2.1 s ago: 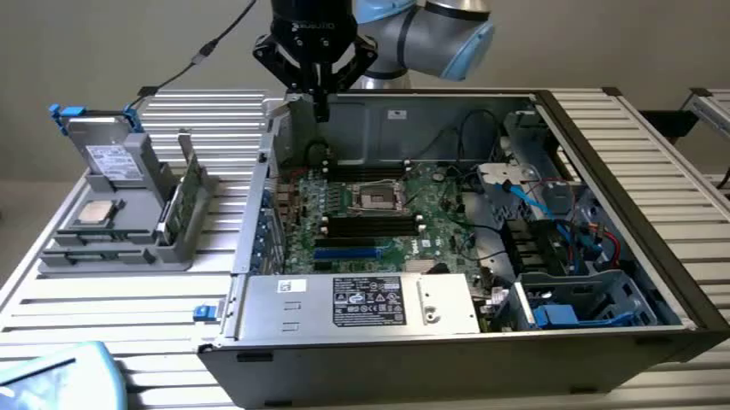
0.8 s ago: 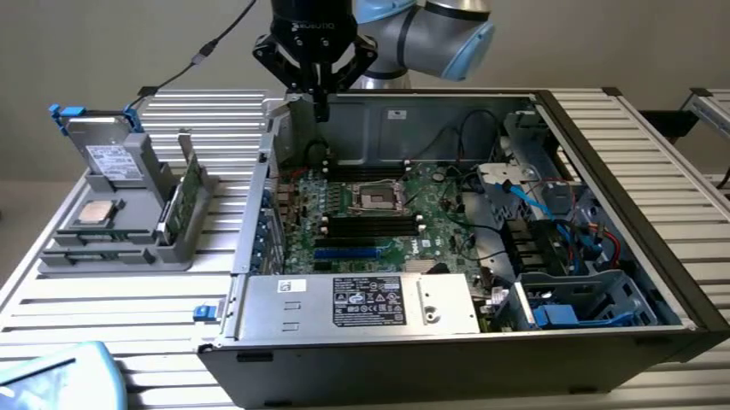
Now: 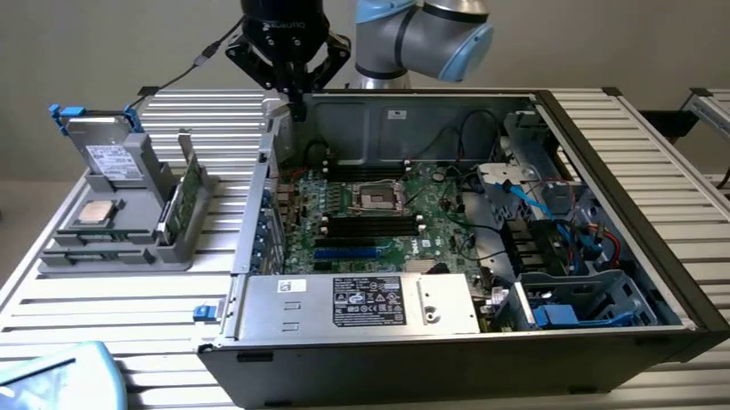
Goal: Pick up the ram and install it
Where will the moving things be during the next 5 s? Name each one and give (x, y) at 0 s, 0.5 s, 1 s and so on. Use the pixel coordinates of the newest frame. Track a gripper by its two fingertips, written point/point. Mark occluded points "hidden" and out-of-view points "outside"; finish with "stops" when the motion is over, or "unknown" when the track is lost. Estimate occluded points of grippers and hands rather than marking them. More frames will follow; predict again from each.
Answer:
gripper: (299, 114)/(299, 114) (279, 114)/(279, 114) (260, 114)/(260, 114) (241, 114)/(241, 114) (222, 114)/(222, 114) (203, 115)/(202, 115) (184, 116)/(183, 116) (164, 118)/(164, 118) (145, 121)/(145, 121) (126, 124)/(126, 124) (110, 128)/(109, 128)

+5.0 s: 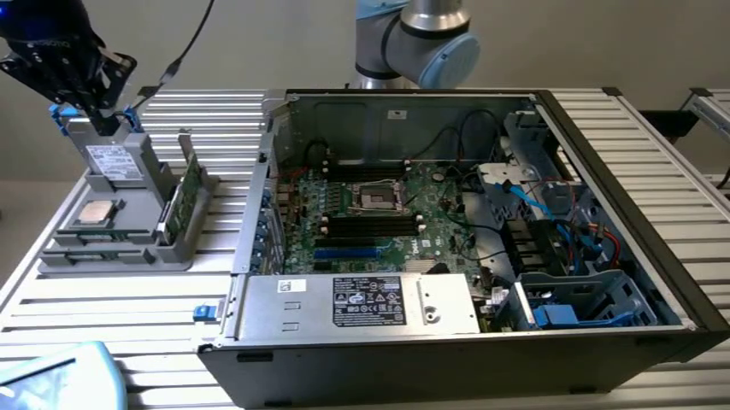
gripper: (110, 128)/(109, 128) (96, 131)/(96, 131) (88, 137)/(88, 137) (82, 143)/(82, 143) (77, 151)/(76, 150) (70, 157)/(70, 157) (64, 163)/(64, 163) (59, 167)/(59, 167) stops

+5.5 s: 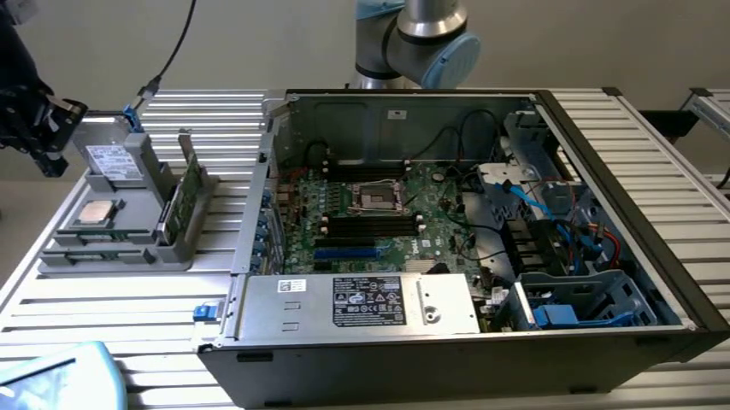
gripper: (57, 168)/(57, 168) (56, 170)/(56, 170) (56, 172)/(55, 172) (55, 174)/(55, 174) (56, 177)/(55, 177) (57, 180)/(57, 180) (59, 183)/(59, 183) (60, 186)/(60, 186) (62, 189)/(62, 189) (63, 192)/(63, 192) (65, 195)/(65, 195)

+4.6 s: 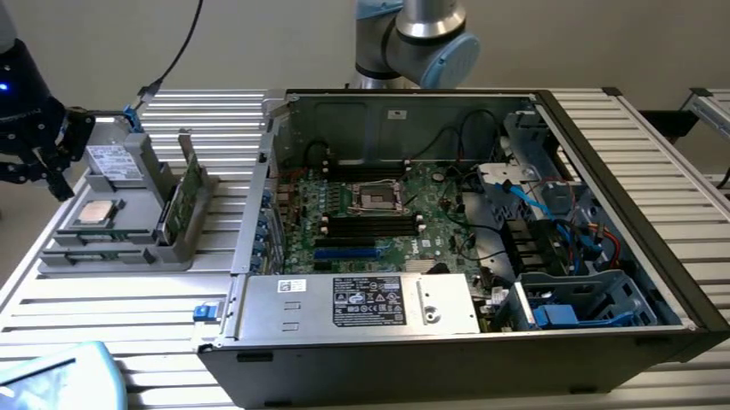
gripper: (64, 193)/(63, 193) (65, 196)/(65, 196) (67, 199)/(67, 199) (69, 201)/(69, 201) (71, 203)/(71, 203) stops

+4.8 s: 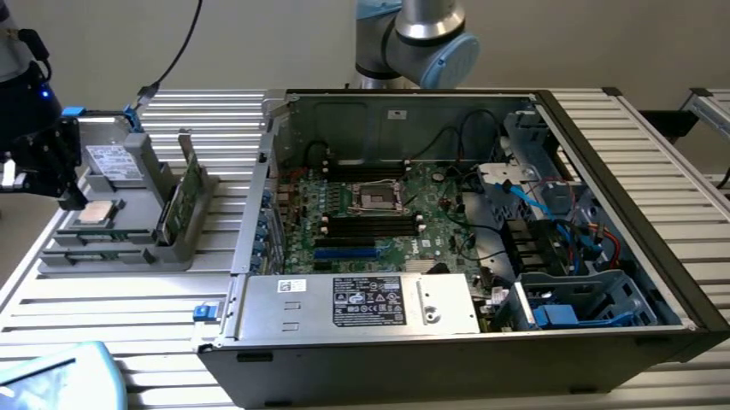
gripper: (75, 204)/(75, 204) (75, 204)/(75, 204) (78, 200)/(73, 209) (78, 200)/(73, 209) (80, 198)/(72, 212) (83, 203)/(75, 217) (85, 208)/(78, 222) (88, 213)/(81, 226) (88, 217)/(81, 231) (86, 222)/(80, 236) (87, 227)/(81, 241)

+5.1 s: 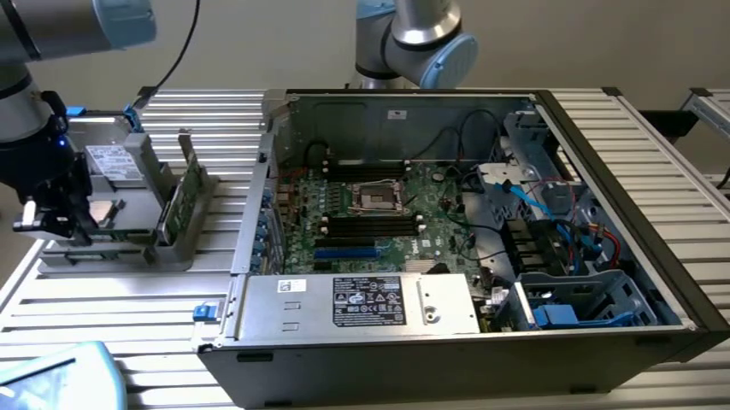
gripper: (87, 228)/(81, 241) (90, 232)/(84, 246) (93, 236)/(88, 250) (95, 240)/(91, 254) (98, 244)/(93, 258) (99, 248)/(95, 261) stops

